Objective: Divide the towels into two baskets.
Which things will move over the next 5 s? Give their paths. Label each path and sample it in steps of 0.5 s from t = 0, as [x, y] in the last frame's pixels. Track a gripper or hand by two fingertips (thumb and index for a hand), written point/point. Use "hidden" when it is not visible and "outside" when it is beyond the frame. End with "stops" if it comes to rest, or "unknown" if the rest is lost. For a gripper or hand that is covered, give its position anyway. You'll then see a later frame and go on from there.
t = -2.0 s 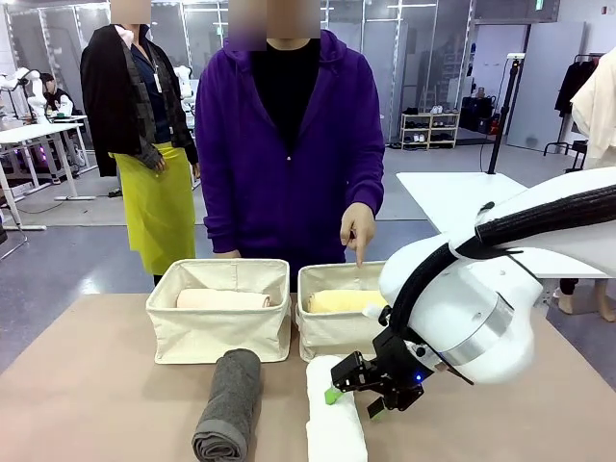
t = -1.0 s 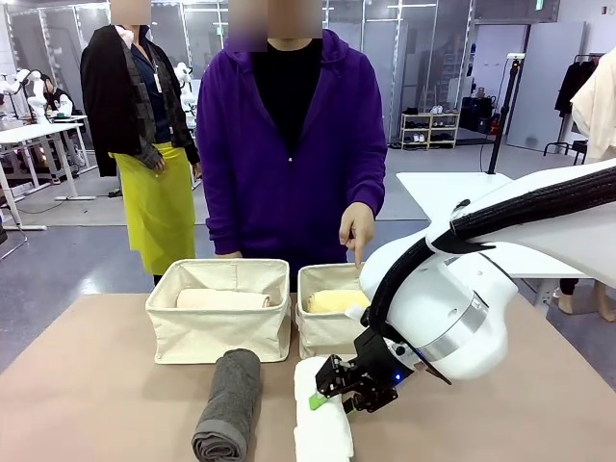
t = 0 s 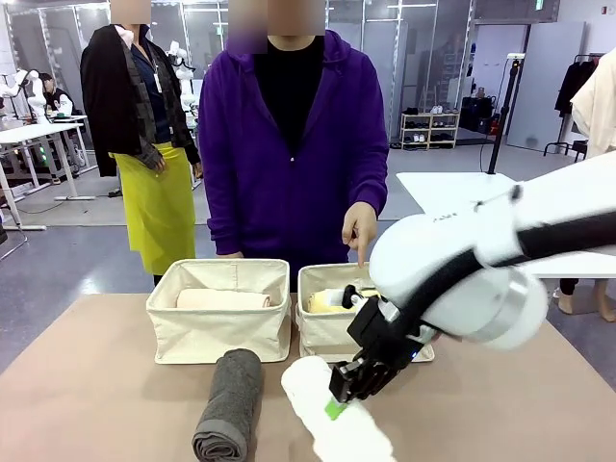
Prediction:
white rolled towel: [337, 415] [379, 383] [377, 338] [374, 293] [369, 270] [364, 281] [361, 310] [360, 324] stops
hand on the right: [346, 244]/[361, 268] [346, 243]/[362, 267] [346, 242]/[361, 265] [346, 241]/[361, 264] [346, 248]/[359, 268] [346, 265]/[357, 281] [345, 274]/[355, 289] stops
robot's right gripper: [340, 414]/[329, 416] [378, 368]/[373, 380] [384, 376]/[379, 388] [381, 292]/[381, 304] [362, 256]/[363, 266] [361, 254]/[364, 276] [361, 259]/[365, 286] [361, 253]/[365, 285] [361, 255]/[365, 287] [360, 255]/[364, 287] [377, 248]/[375, 277]

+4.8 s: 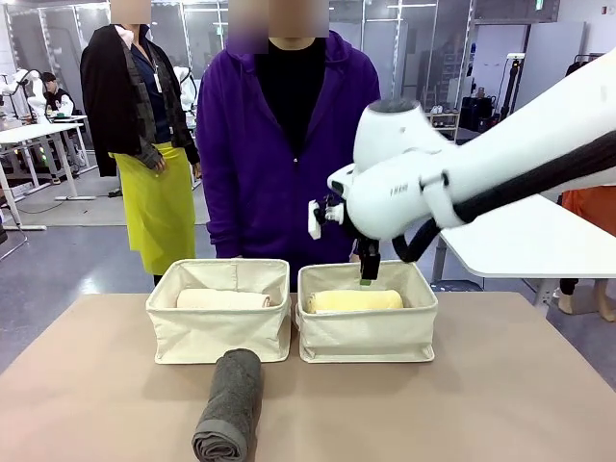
hand on the right: [347, 275]/[357, 290] [347, 274]/[357, 290] [345, 272]/[354, 287] [344, 264]/[352, 274] [344, 247]/[350, 253] [357, 242]/[367, 257] [366, 241]/[379, 265] [362, 239]/[376, 264] [357, 237]/[371, 264] [352, 236]/[367, 264] [350, 236]/[365, 264]
hand on the left: [244, 277]/[236, 291] [244, 277]/[236, 291] [245, 277]/[237, 290] [249, 275]/[242, 289] [261, 272]/[254, 286] [274, 269]/[266, 283] [276, 268]/[269, 283] [266, 269]/[258, 283] [251, 269]/[243, 284] [238, 270]/[230, 284] [235, 270]/[228, 285]
robot's left gripper: outside outside outside outside outside outside outside outside [89, 318]/[87, 337] [167, 331]/[140, 344] [210, 369]/[171, 377]
robot's right gripper: [363, 249]/[365, 280] [427, 277]/[421, 295] [576, 336]/[573, 324] outside outside stops

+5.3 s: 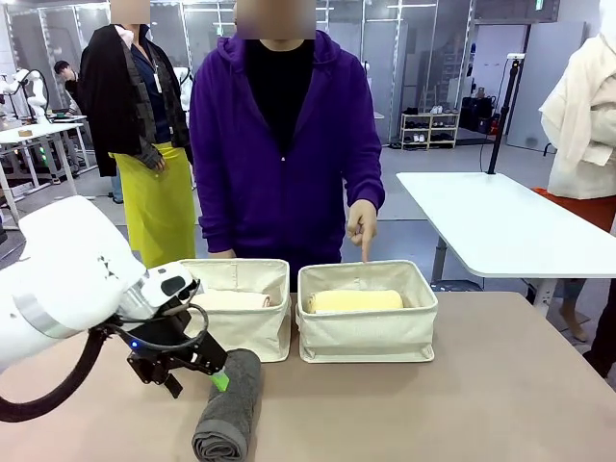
dark gray rolled towel: [228, 405] [228, 405] [231, 406] [233, 407] [237, 407] [243, 398] [254, 375] [251, 373] [253, 339] [284, 302] [326, 269]
robot's left gripper: [225, 387]/[182, 393] [238, 392]/[192, 402] [247, 399]/[202, 412] [253, 409]/[213, 421] [251, 416]/[232, 421] [253, 413]/[239, 415] [260, 381]/[249, 379] [253, 381]/[243, 378] [247, 369]/[239, 361] [273, 310]/[270, 299] [317, 271]/[318, 257]

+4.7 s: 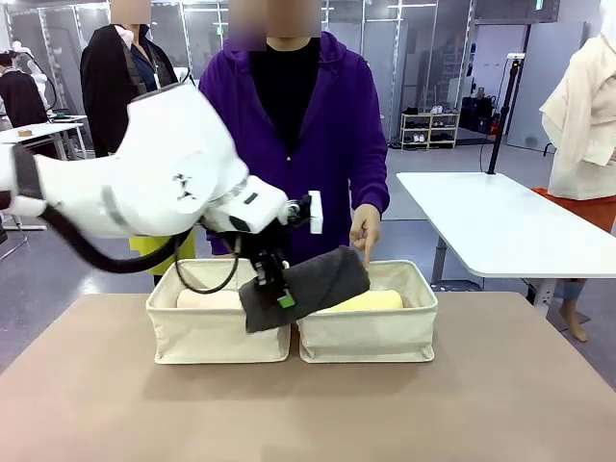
dark gray rolled towel: [304, 289] [341, 256] [346, 262] [352, 268] [357, 274] [353, 284] [349, 292] stops
robot's left gripper: [292, 299]/[292, 286] [324, 264]/[326, 250] [336, 263]/[337, 250] [344, 271]/[343, 256] [347, 286]/[345, 254] [349, 287]/[347, 249] [349, 287]/[347, 248] [349, 287]/[347, 248] [349, 287]/[347, 248] [334, 264]/[324, 225] [326, 266]/[307, 229]

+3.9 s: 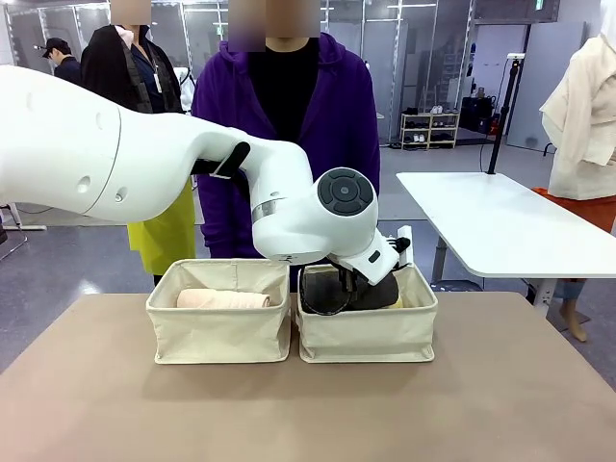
robot's left gripper: [349, 287]/[347, 248] [339, 267]/[332, 228] [326, 266]/[307, 229] [326, 266]/[307, 229] [328, 270]/[304, 235] [312, 259]/[278, 237] [247, 240]/[212, 258] [87, 211]/[87, 261] outside outside outside

